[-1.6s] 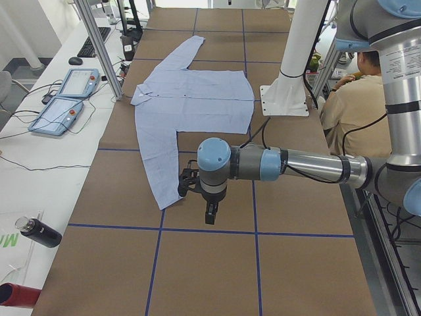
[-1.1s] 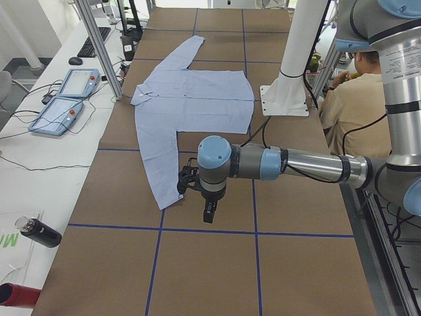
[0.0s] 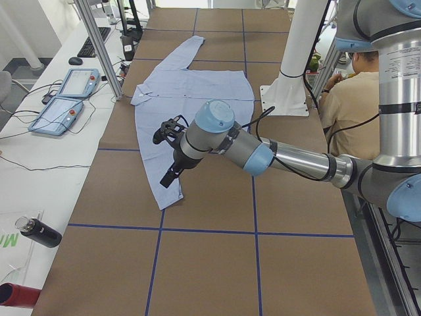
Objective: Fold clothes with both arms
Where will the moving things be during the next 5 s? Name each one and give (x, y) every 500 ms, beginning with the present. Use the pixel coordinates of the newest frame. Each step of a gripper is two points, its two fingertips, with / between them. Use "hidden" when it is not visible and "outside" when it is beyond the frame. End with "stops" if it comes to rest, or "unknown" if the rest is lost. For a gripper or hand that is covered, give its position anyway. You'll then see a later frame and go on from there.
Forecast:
robot's right gripper: outside (206, 3)/outside (204, 21)/(203, 16) (197, 29)/(197, 25) (193, 33)/(193, 30) (194, 37)/(193, 33) (195, 38)/(195, 35) (196, 39)/(196, 35) (196, 38)/(196, 37) (194, 37)/(194, 37) (182, 34)/(182, 34)

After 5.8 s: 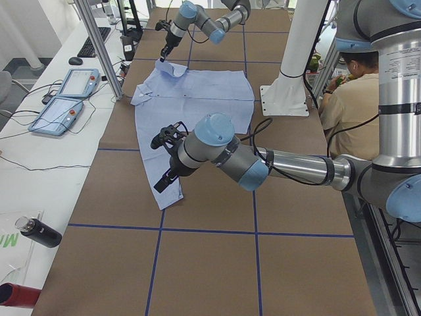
robot's left gripper: (158, 188)/(176, 171) (159, 189)/(176, 172) (159, 192)/(176, 174) (157, 193)/(174, 176) (156, 195)/(174, 180) (161, 196)/(174, 178) (168, 196)/(175, 176) (173, 194)/(175, 177) (175, 200)/(177, 185) (175, 202)/(177, 188) (175, 198)/(176, 190)
robot's right gripper: (162, 62)/(162, 62) (160, 79)/(160, 79) (165, 92)/(165, 92) (161, 97)/(167, 91) (160, 78)/(167, 70) (172, 45)/(175, 37) (188, 21)/(188, 14) (194, 13)/(193, 7) stops

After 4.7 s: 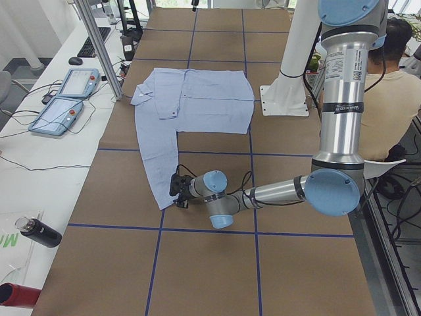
light blue long-sleeved shirt: (185, 113) (186, 112) (187, 111) (188, 109) (190, 106) (191, 103) stops
robot's left gripper: (175, 201)/(177, 188) (175, 196)/(175, 192) (175, 179)/(175, 179) (162, 146)/(162, 146) (166, 107)/(166, 107) (175, 83)/(175, 83) (176, 76)/(176, 76) (182, 76)/(182, 76) (188, 73)/(188, 73) (190, 72)/(191, 64) (191, 75)/(193, 65)
robot's right gripper: (194, 12)/(193, 7) (194, 12)/(193, 7) (194, 12)/(193, 7) (194, 12)/(193, 7) (194, 12)/(193, 7) (194, 13)/(193, 7) (194, 13)/(193, 7) (194, 13)/(193, 7) (194, 13)/(193, 7) (193, 13)/(193, 8) (194, 24)/(195, 19)

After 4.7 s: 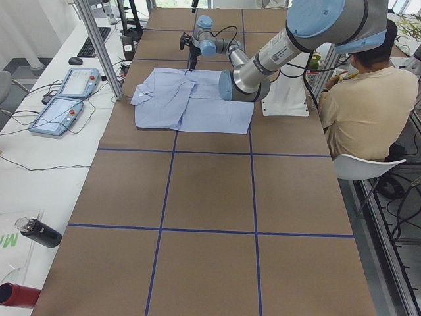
robot's left gripper: (191, 71)/(192, 61) (192, 79)/(195, 69) (201, 94)/(206, 83) (216, 114)/(220, 101) (232, 132)/(233, 117) (236, 134)/(237, 121) (239, 131)/(239, 123) (241, 132)/(241, 126) stops
robot's right gripper: (193, 14)/(193, 9) (196, 32)/(198, 27) (215, 53)/(217, 48) (235, 62)/(237, 56) stops

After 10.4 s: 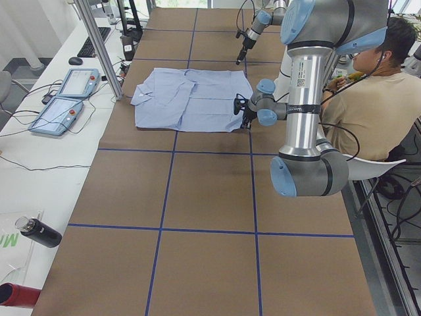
robot's left gripper: (242, 128)/(242, 128) (240, 127)/(240, 127) (240, 127)/(240, 127) (240, 127)/(240, 127) (240, 126)/(240, 126) (246, 109)/(246, 108) (257, 85)/(257, 85) (228, 98)/(228, 98) (201, 99)/(201, 99) (186, 105)/(186, 105) (173, 121)/(173, 121)
robot's right gripper: (237, 65)/(238, 61) (239, 69)/(241, 66) (239, 72)/(241, 70) (241, 72)/(241, 72) (242, 73)/(242, 72) (244, 58)/(244, 58) (249, 35)/(250, 35) (235, 39)/(235, 39) (219, 39)/(219, 39) (203, 47)/(203, 47) (194, 58)/(194, 58)

